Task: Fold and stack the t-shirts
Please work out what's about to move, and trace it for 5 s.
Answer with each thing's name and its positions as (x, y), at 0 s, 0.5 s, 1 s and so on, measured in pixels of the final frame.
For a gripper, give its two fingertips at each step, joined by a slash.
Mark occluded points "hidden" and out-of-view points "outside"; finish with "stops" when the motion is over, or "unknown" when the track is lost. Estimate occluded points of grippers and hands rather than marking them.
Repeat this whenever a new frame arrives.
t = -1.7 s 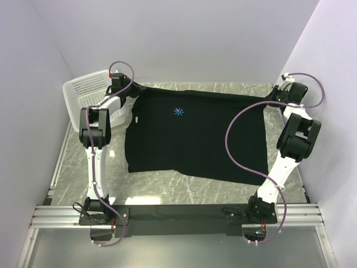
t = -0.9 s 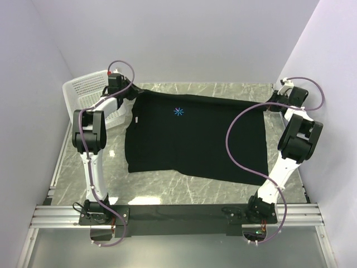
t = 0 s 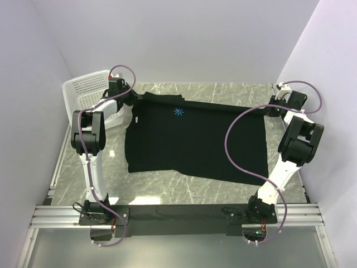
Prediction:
robot's left gripper: (141, 98)/(141, 98) (141, 99)/(141, 99) (141, 102)/(141, 101) (139, 104)/(142, 102) (138, 86)/(144, 82) (146, 96)/(151, 92) (146, 97)/(151, 93) (145, 100)/(150, 96) (148, 96)/(152, 94) (147, 99)/(150, 97) (151, 98)/(151, 98)
robot's right gripper: (264, 110)/(264, 110) (264, 111)/(264, 111) (264, 112)/(264, 112) (264, 115)/(268, 115) (260, 117)/(269, 116) (256, 126)/(263, 124) (255, 125)/(263, 123) (256, 125)/(263, 123) (257, 126)/(265, 124) stops

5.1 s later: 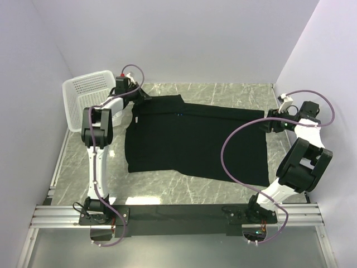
robot's left gripper: (151, 98)/(151, 98) (152, 99)/(152, 99) (152, 115)/(155, 115) (137, 106)/(146, 105) (148, 108)/(155, 106) (155, 105)/(162, 105) (157, 107)/(161, 107) (159, 106)/(159, 106) (154, 106)/(159, 107) (155, 108)/(159, 109) (158, 108)/(158, 108)
robot's right gripper: (259, 126)/(266, 124) (259, 128)/(266, 126) (258, 131)/(265, 129) (257, 132)/(264, 131) stops

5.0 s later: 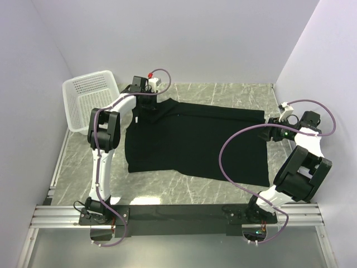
robot's left gripper: (158, 108)/(158, 108) (163, 103)/(163, 103) (173, 124)/(173, 124) (178, 129)/(178, 129) (173, 130)/(173, 130) (174, 132)/(174, 132) (169, 134)/(170, 134) (159, 122)/(169, 130) (155, 123)/(163, 125) (155, 129)/(163, 130) (159, 135)/(159, 135)

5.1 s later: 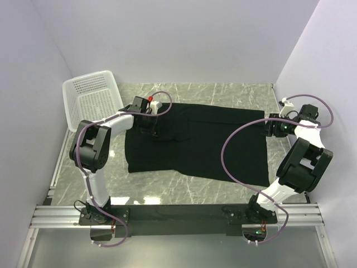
robot's left gripper: (159, 135)/(159, 135) (158, 138)/(158, 138) (152, 142)/(159, 145) (139, 116)/(152, 115) (135, 103)/(146, 100) (132, 101)/(144, 98) stops
robot's right gripper: (260, 132)/(268, 132) (259, 133)/(267, 133) (259, 132)/(267, 132) (260, 130)/(268, 130) (263, 120)/(271, 121) (259, 119)/(266, 121) (259, 119)/(265, 123) (259, 124)/(264, 128) (262, 125)/(262, 126) (261, 125)/(267, 128) (263, 118)/(270, 122)

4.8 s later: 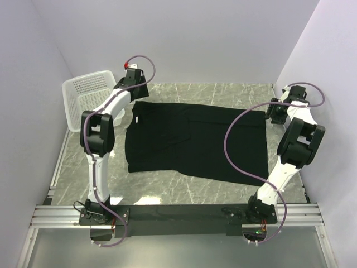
robot's left gripper: (133, 97)/(145, 94) (134, 106)/(143, 104) (137, 103)/(142, 102) (137, 104)/(137, 104) (137, 103)/(137, 103) (136, 102)/(136, 102) (135, 100)/(135, 100) (134, 96)/(134, 96) (131, 91)/(139, 88) (121, 75)/(137, 72) (111, 139)/(126, 130)
robot's right gripper: (263, 119)/(271, 122) (263, 119)/(270, 122) (262, 120)/(269, 123) (262, 121)/(269, 124) (260, 124)/(266, 127) (260, 123)/(265, 126) (262, 125)/(262, 125) (262, 125)/(263, 125) (261, 122)/(267, 125) (259, 128)/(266, 128) (250, 161)/(260, 146)

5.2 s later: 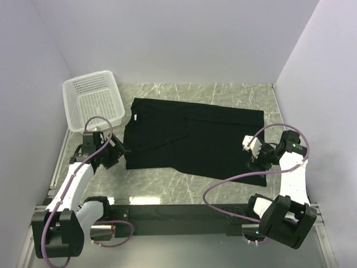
robot's left gripper: (118, 160)/(129, 150) (123, 165)/(129, 158) (129, 157)/(129, 157) (131, 153)/(131, 153) (132, 153)/(132, 153) (132, 153)/(132, 153) (132, 153)/(132, 153) (131, 151)/(131, 151) (131, 149)/(131, 149) (128, 142)/(128, 142) (128, 132)/(128, 132)
robot's right gripper: (250, 169)/(256, 154) (252, 177)/(256, 162) (253, 180)/(255, 166) (251, 181)/(251, 168) (251, 181)/(251, 171) (253, 189)/(253, 178) (254, 183)/(254, 182) (251, 174)/(251, 174) (253, 168)/(253, 168) (255, 166)/(255, 166) (255, 156)/(255, 156)

